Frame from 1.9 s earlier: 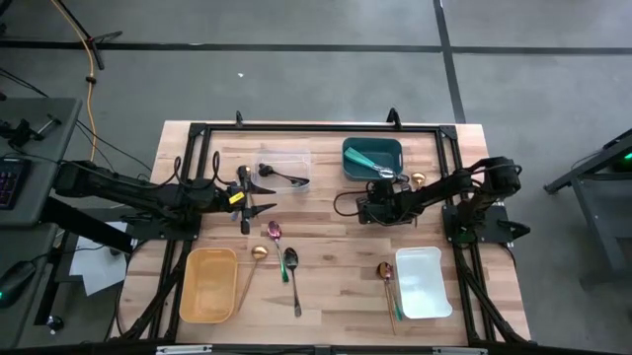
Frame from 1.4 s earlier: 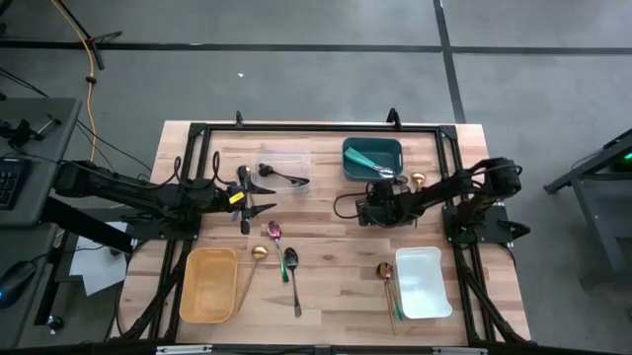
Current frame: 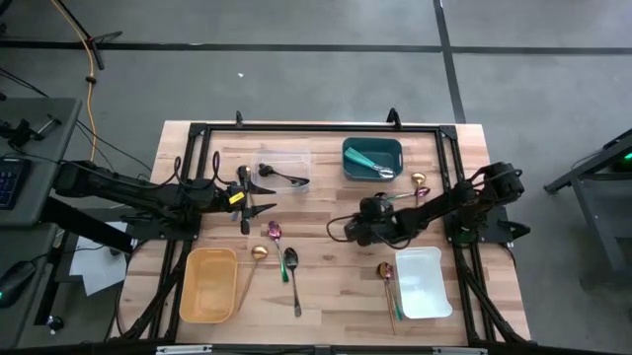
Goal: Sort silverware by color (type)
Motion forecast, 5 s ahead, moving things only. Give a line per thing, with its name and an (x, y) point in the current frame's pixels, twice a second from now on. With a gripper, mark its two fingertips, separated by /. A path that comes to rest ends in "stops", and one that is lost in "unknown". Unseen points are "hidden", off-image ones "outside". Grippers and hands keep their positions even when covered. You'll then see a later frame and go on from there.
black spoon: (376, 214) (376, 214) (376, 214) hidden hidden hidden (368, 208) (372, 210) (373, 214) (364, 218) (351, 220)
robot's right gripper: (353, 215)/(353, 215) (351, 209)/(351, 209) (370, 215)/(374, 213) (364, 202)/(375, 204) (365, 205)/(375, 208) (363, 203)/(374, 204) (366, 207)/(376, 209) (371, 211)/(372, 211) (370, 213)/(371, 213) (364, 219)/(364, 219) (355, 229)/(355, 229)

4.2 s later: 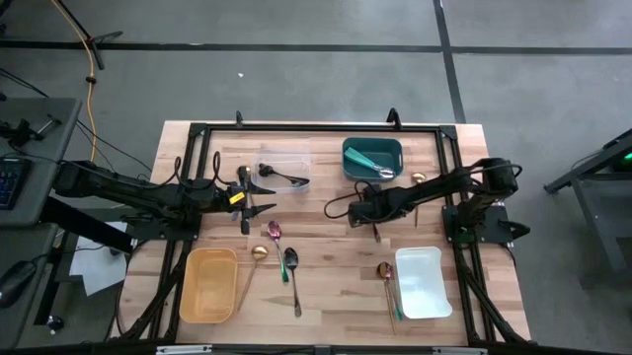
black spoon: (372, 216) (359, 219) (346, 222) (331, 222) (320, 203) (312, 193) (300, 198) (291, 202) (291, 201) (292, 194) (281, 194)
robot's left gripper: (276, 193)/(277, 204) (276, 193)/(277, 204) (276, 193)/(277, 204) (276, 193)/(277, 204) (276, 192)/(277, 202) (277, 195)/(277, 205) (290, 197)/(289, 207) (299, 209)/(297, 219) (305, 209)/(305, 210) (299, 198)/(299, 198) (276, 188)/(276, 188)
robot's right gripper: (369, 216)/(370, 215) (359, 222)/(359, 222) (351, 230)/(351, 230) (325, 220)/(325, 220) (320, 199)/(320, 199) (308, 191)/(308, 191) (292, 201)/(292, 201) (288, 203)/(288, 203) (288, 204)/(288, 203) (289, 203)/(290, 196) (289, 199)/(291, 191)

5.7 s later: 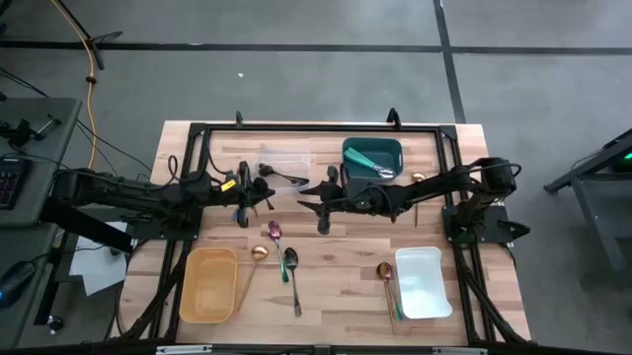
black spoon: (265, 193) (260, 193) (257, 193) (257, 193) (264, 179) (275, 171) (279, 176) stops
robot's left gripper: (275, 192)/(275, 192) (271, 191)/(271, 191) (267, 192)/(267, 192) (268, 191)/(268, 191) (269, 182)/(269, 182) (294, 166)/(294, 166) (293, 180)/(293, 180) (287, 178)/(287, 179) (288, 163)/(287, 172) (288, 209)/(286, 220) (289, 233)/(287, 242)
robot's right gripper: (298, 201)/(299, 193) (311, 196)/(314, 189) (341, 185)/(344, 178) (350, 193)/(351, 185) stops

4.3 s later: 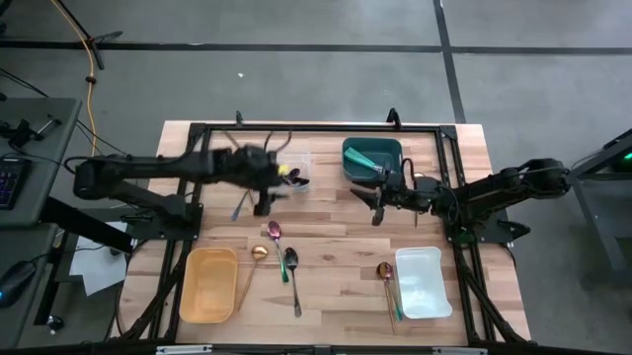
black spoon: (293, 277) (293, 277) (293, 277) (293, 277) (293, 277) (296, 279) (303, 229) (290, 191) (285, 180) stops
robot's left gripper: (291, 184)/(290, 195) (290, 227)/(287, 238) (288, 241)/(286, 251) (289, 247)/(287, 256) (291, 249)/(289, 258) (290, 256)/(290, 257) (289, 207)/(289, 207) (259, 183)/(259, 183) (256, 177)/(256, 177) stops
robot's right gripper: (350, 189)/(351, 182) (350, 190)/(351, 182) (350, 190)/(351, 182) (349, 191)/(351, 183) (349, 191)/(350, 184) (349, 191)/(350, 184) (349, 191)/(351, 183) (348, 189)/(349, 181) (332, 192)/(333, 185) (313, 189)/(316, 181) (315, 194)/(319, 185)

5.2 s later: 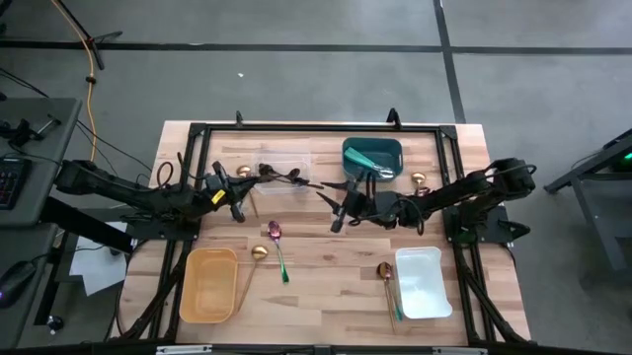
black spoon: (285, 181) (287, 182) (286, 182) (282, 172) (278, 169) (274, 168) (276, 173) stops
robot's left gripper: (258, 179)/(258, 179) (257, 178)/(257, 178) (258, 178)/(258, 178) (255, 174)/(255, 174) (251, 168)/(251, 168) (249, 166)/(249, 166) (253, 170)/(253, 171) (253, 167)/(258, 173) (263, 187)/(262, 198) stops

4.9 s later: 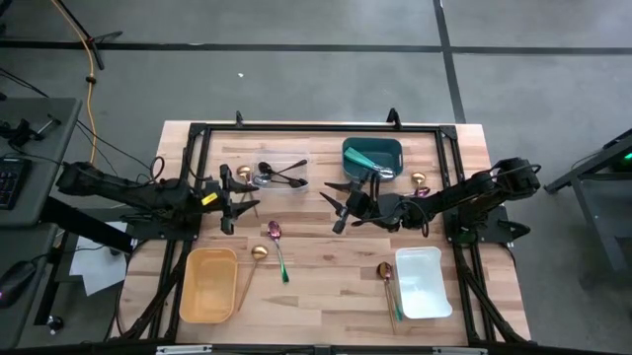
robot's right gripper: (320, 192)/(324, 184) (320, 192)/(324, 184) (320, 192)/(324, 184) (320, 192)/(324, 184) (320, 192)/(324, 184) (320, 192)/(324, 184) (320, 192)/(324, 184) (320, 192)/(324, 184) (320, 192)/(324, 184) (338, 165)/(345, 161) (381, 190)/(388, 186)

